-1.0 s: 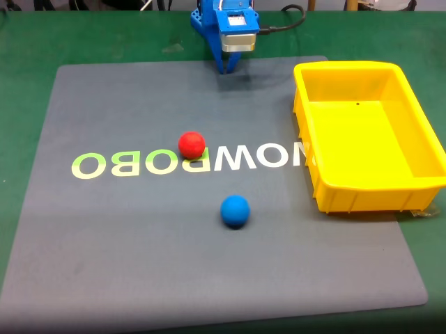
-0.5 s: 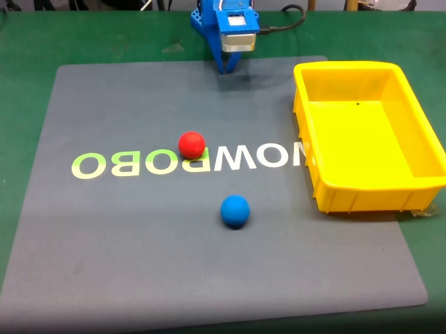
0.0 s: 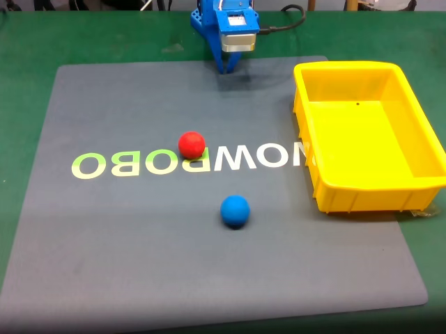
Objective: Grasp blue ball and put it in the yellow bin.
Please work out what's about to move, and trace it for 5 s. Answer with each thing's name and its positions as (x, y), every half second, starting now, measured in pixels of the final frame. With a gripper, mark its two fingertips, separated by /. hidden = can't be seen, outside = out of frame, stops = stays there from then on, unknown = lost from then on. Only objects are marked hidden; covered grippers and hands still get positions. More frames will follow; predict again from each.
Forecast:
blue ball: (235, 210) (235, 210) (235, 210) (235, 210) (235, 210) (235, 210) (235, 210) (232, 210) (257, 145) (378, 63) (386, 80)
blue robot gripper: (222, 73)/(229, 72) (210, 58)/(244, 59) (197, 87)/(245, 89) (192, 143)/(243, 144) (199, 184)/(251, 183) (209, 208)/(261, 207) (215, 225)/(264, 222) (220, 223)/(245, 223) (243, 163)/(274, 161) (367, 83)/(393, 77) (374, 84)/(402, 76)

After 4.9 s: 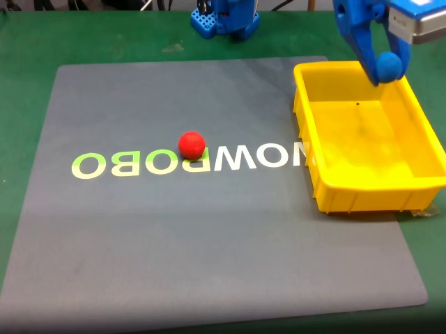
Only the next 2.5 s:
blue ball: (387, 68) (384, 128) (374, 139) (377, 138) stops
blue robot gripper: (376, 86)/(399, 79) (364, 80)/(415, 62) (318, 34)/(358, 24) (257, 60)/(275, 56) (218, 75)/(224, 74) (216, 73)/(222, 73)

